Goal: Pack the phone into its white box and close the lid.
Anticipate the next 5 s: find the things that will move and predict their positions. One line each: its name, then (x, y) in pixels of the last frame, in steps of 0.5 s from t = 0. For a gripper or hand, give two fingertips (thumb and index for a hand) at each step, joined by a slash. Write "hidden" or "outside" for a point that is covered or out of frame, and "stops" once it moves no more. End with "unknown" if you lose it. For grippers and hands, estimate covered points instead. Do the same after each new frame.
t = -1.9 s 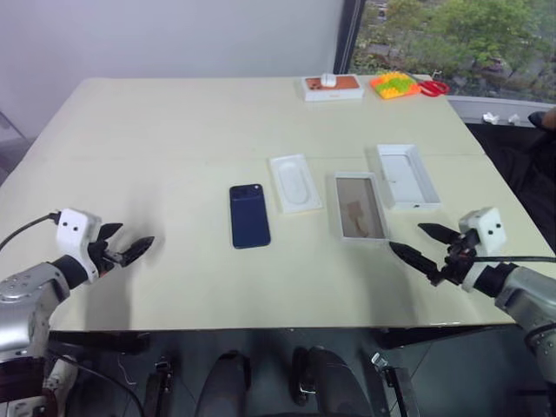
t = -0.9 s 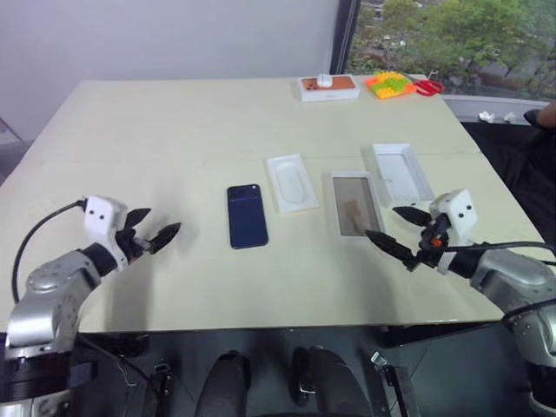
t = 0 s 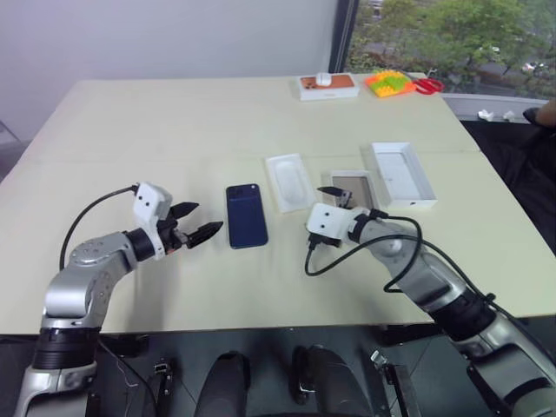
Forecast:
white moulded insert tray: (292, 183) (288, 183) (284, 181) (309, 174) (354, 191) (358, 197) (353, 198) (350, 199) (351, 200) (350, 202) (346, 206)
white box lid with phone picture: (402, 175) (395, 174) (392, 173) stops
left gripper: (199, 204)/(223, 222) (218, 211)/(238, 236) (218, 211)/(240, 236) (217, 210)/(239, 234) (221, 210)/(243, 234) (225, 209)/(247, 233) (226, 210)/(247, 234) (226, 211)/(248, 235) (228, 209)/(250, 234) stops
right gripper: (309, 217)/(316, 189) (304, 211)/(303, 182) (303, 206)/(303, 195) (333, 204)/(333, 199) (379, 223)/(379, 218) (383, 227)/(383, 221) (378, 227)/(379, 218) (371, 229)/(376, 210) (362, 222)/(367, 201) (351, 221)/(355, 206) (342, 227)/(347, 216)

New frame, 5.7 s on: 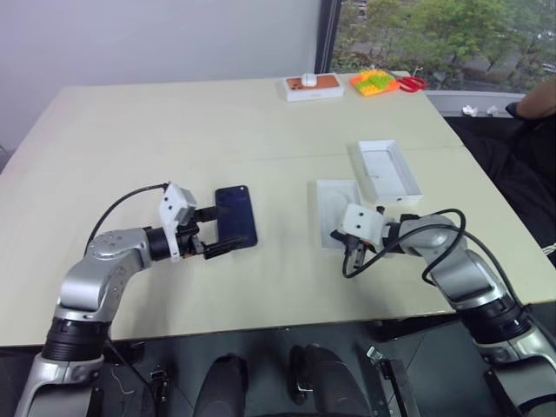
dark blue phone: (236, 217) (236, 217) (236, 217) (236, 218) (235, 219) (232, 217) (230, 215) (231, 215) (235, 211) (263, 210) (297, 209)
left gripper: (228, 210)/(248, 237) (221, 210)/(232, 226) (219, 213)/(218, 217) (234, 219)/(221, 225) (235, 221)/(222, 227) (240, 219)/(228, 226) (243, 218)/(232, 226) (238, 219)/(230, 225) (230, 222)/(228, 226) (255, 218)/(253, 222) (291, 216)/(289, 220)
right gripper: (330, 235)/(335, 229) (299, 231)/(303, 226) (258, 233)/(261, 228) (249, 240)/(252, 235) (248, 242)/(251, 236) (246, 242)/(249, 237) (245, 244)/(247, 238) (248, 246)/(250, 241) (255, 248)/(257, 243) (291, 236)/(294, 232) (332, 225)/(336, 221)

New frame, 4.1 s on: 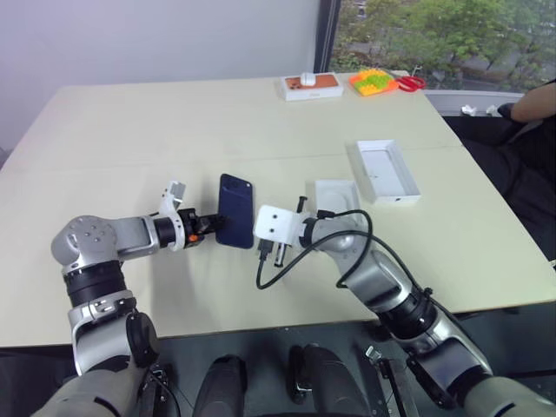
dark blue phone: (235, 210) (270, 210) (304, 209) (340, 207) (338, 207) (341, 211) (346, 216) stops
left gripper: (227, 219)/(225, 223) (262, 217)/(260, 222) (298, 216)/(296, 220) (335, 211)/(333, 215) (332, 209)/(330, 214) (337, 208)/(331, 216) (336, 210)/(319, 222) (291, 205)/(285, 219) (262, 202)/(281, 224) (284, 215)/(294, 251) (287, 223)/(293, 261)
right gripper: (258, 246)/(261, 241) (299, 234)/(303, 229) (340, 222)/(344, 218) (374, 216)/(380, 212) (379, 215)/(384, 211) (382, 214)/(387, 210) (382, 213)/(387, 209) (375, 222)/(380, 216) (365, 240)/(370, 234) (366, 249)/(371, 243) (368, 247)/(373, 241)

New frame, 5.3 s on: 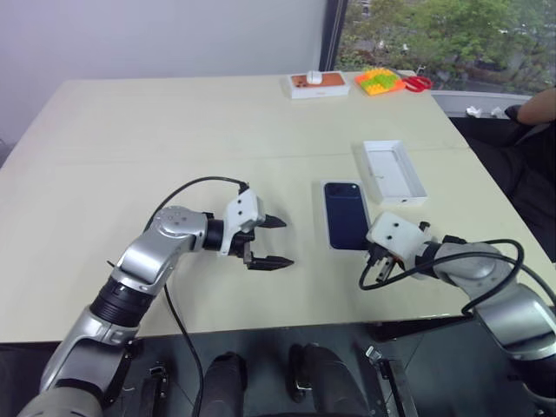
dark blue phone: (347, 215) (344, 215) (345, 215) (346, 216) (347, 216) (347, 216) (347, 222) (346, 227) (344, 228) stops
white moulded insert tray: (347, 215) (344, 215) (345, 215) (346, 216) (347, 216) (347, 216) (347, 222) (346, 227) (344, 228) stops
white box base with brown interior: (347, 217) (344, 216) (345, 216) (346, 217) (347, 218) (347, 218) (347, 224) (346, 228) (344, 230) stops
left gripper: (288, 225)/(295, 262) (262, 206)/(274, 239) (255, 203)/(268, 235) (277, 213)/(287, 240) (304, 226)/(309, 247) (326, 236)/(328, 252) (326, 247)/(328, 262) (327, 256)/(328, 271) (323, 256)/(325, 271) (319, 256)/(321, 271) (314, 247)/(316, 261)
right gripper: (366, 246)/(371, 240) (356, 229)/(363, 222) (365, 239)/(383, 213) (369, 240)/(384, 218) (372, 238)/(383, 225) (375, 237)/(381, 231) (376, 246)/(381, 240) (375, 252)/(381, 247) (372, 254)/(378, 249) (370, 256)/(375, 251) (367, 247)/(373, 241)

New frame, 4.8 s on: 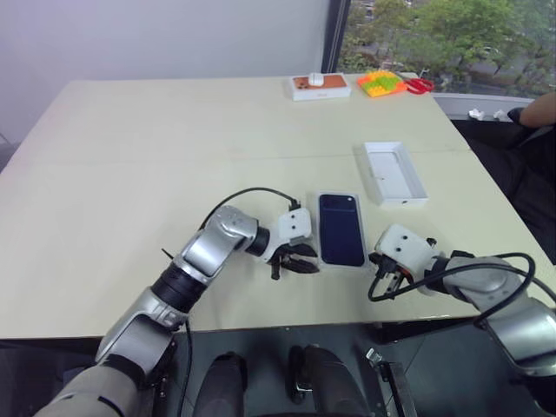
dark blue phone: (341, 229) (339, 229) (337, 229) (334, 228) (334, 228) (335, 227) (330, 226) (329, 226) (330, 226) stops
white moulded insert tray: (341, 229) (339, 229) (337, 229) (334, 228) (334, 228) (335, 227) (330, 226) (329, 226) (330, 226) stops
white box base with brown interior: (341, 231) (340, 230) (338, 230) (335, 229) (335, 228) (335, 228) (331, 227) (330, 227) (331, 227) stops
white box lid with phone picture: (394, 173) (393, 173) (393, 172) (390, 171) (349, 127) (302, 99) (291, 190) (280, 221) stops
left gripper: (318, 255)/(320, 270) (309, 234)/(311, 248) (299, 212)/(302, 227) (292, 197)/(295, 212) (273, 176)/(278, 189) (255, 161)/(263, 172) (258, 159)/(265, 171) (264, 162)/(271, 175) (237, 172)/(245, 183) (224, 186)/(231, 197) (228, 201)/(234, 213)
right gripper: (368, 256)/(374, 251) (366, 233)/(373, 227) (363, 210)/(373, 202) (366, 189)/(371, 182) (332, 153)/(339, 152) (288, 131)/(296, 134) (279, 197)/(285, 203) (278, 202)/(285, 222) (287, 212)/(294, 224) (280, 221)/(297, 220) (269, 244)/(288, 225)

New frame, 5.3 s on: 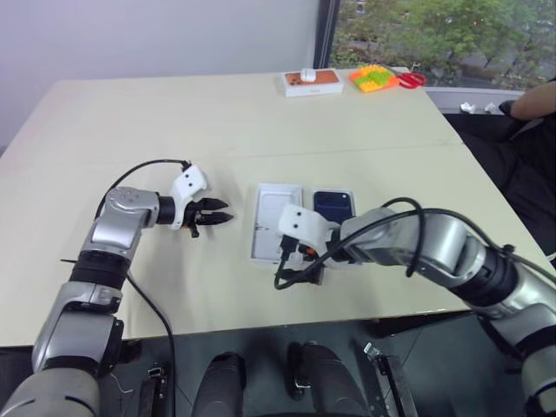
white box lid with phone picture: (279, 224) (281, 218) (285, 201) (271, 211) (280, 215) (295, 217) (314, 216) (324, 220) (324, 230) (327, 230) (335, 227)
black smartphone: hidden hidden hidden hidden hidden hidden hidden hidden hidden (486, 70) (444, 91)
left gripper: (228, 205)/(234, 216) (227, 206)/(232, 217) (229, 206)/(234, 217) (251, 212)/(254, 223) (265, 203)/(267, 215) (281, 205)/(286, 217) (298, 212)/(302, 225) (305, 207)/(310, 218) (281, 191)/(286, 197) (289, 216)/(293, 219) (304, 216)/(308, 220)
right gripper: (280, 273)/(283, 246) (272, 254)/(275, 247) (265, 232)/(272, 227) (250, 230)/(262, 224) (251, 240)/(267, 224) (272, 237)/(294, 220) (304, 227)/(323, 207) (329, 222)/(346, 201) (355, 217)/(369, 206) (362, 217)/(369, 215) (360, 219)/(366, 217)
human hand on the left: outside outside outside outside outside outside outside outside outside (492, 65)/(482, 76) (447, 87)/(452, 93)
human hand on the right: outside outside outside outside outside outside outside outside outside (549, 113)/(524, 119) (543, 139)/(514, 148)

